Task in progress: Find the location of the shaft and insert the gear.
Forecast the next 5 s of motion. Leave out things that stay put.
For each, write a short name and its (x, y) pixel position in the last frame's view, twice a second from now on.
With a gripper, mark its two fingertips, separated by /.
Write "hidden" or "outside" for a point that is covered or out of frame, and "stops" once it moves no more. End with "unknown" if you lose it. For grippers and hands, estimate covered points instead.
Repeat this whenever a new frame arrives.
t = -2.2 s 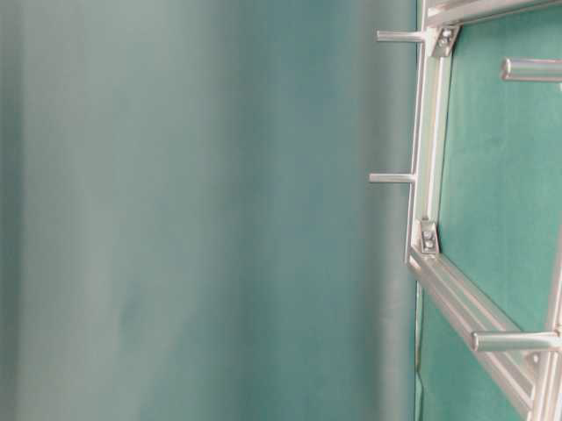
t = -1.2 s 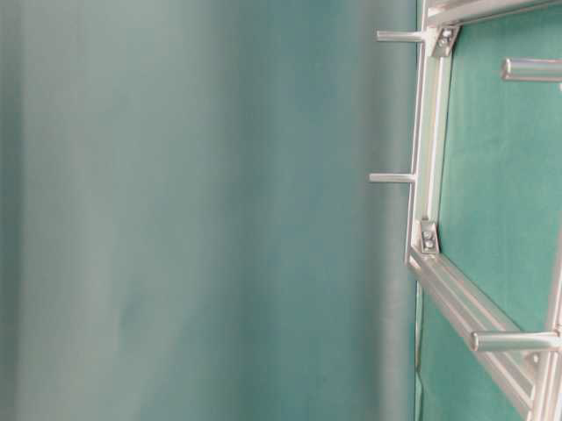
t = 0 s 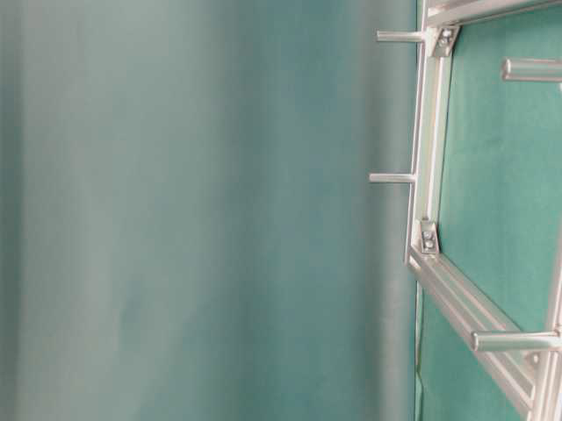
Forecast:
blue plastic gear: hidden hidden hidden (448, 4) (468, 23) (486, 39) (496, 51) (502, 55) (513, 51) (512, 79) (500, 82)
black robot gripper: outside outside outside outside outside (486, 26)/(449, 44) (498, 43)/(459, 61) (508, 44)/(468, 64) (528, 31)/(483, 56) (523, 71)/(479, 90) (505, 81)/(464, 96)

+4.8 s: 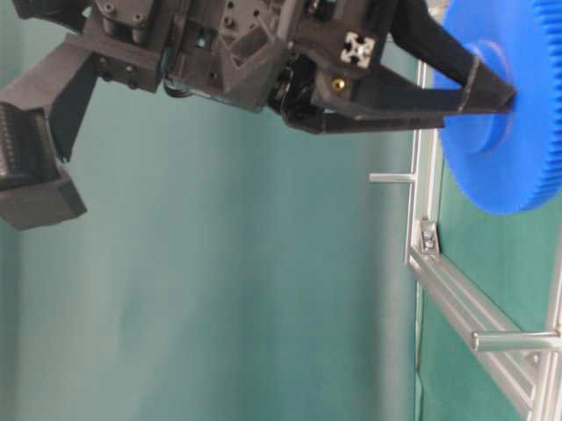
blue plastic gear: (505, 96) (494, 65) (497, 64) (501, 64) (505, 63) (506, 73) stops
black robot gripper: (513, 99)/(470, 112) (497, 60)/(458, 77) (504, 56)/(464, 75) (511, 53)/(469, 75) (517, 50)/(474, 74) (510, 70)/(470, 89) (509, 70)/(470, 89) (506, 61)/(466, 83) (507, 64)/(467, 85) (503, 67)/(464, 87) (505, 70)/(467, 87)

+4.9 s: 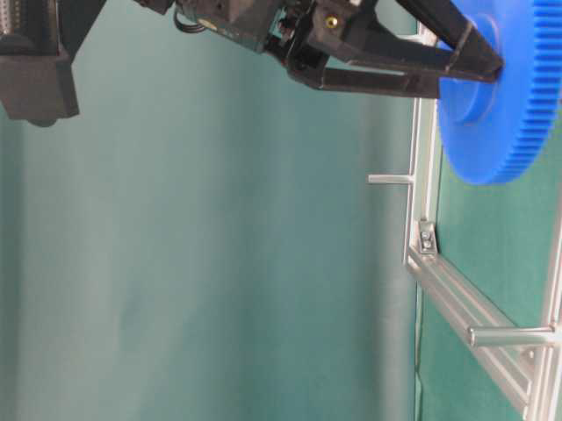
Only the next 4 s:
blue plastic gear: (499, 71) (518, 71) (537, 70) (557, 70) stops
black robot gripper: (501, 69)/(462, 87) (523, 70)/(483, 86) (543, 72)/(506, 86) (560, 73)/(529, 86) (557, 74)/(518, 87) (510, 74)/(456, 89) (398, 61)/(365, 77) (385, 29)/(357, 50) (373, 3)/(350, 29)

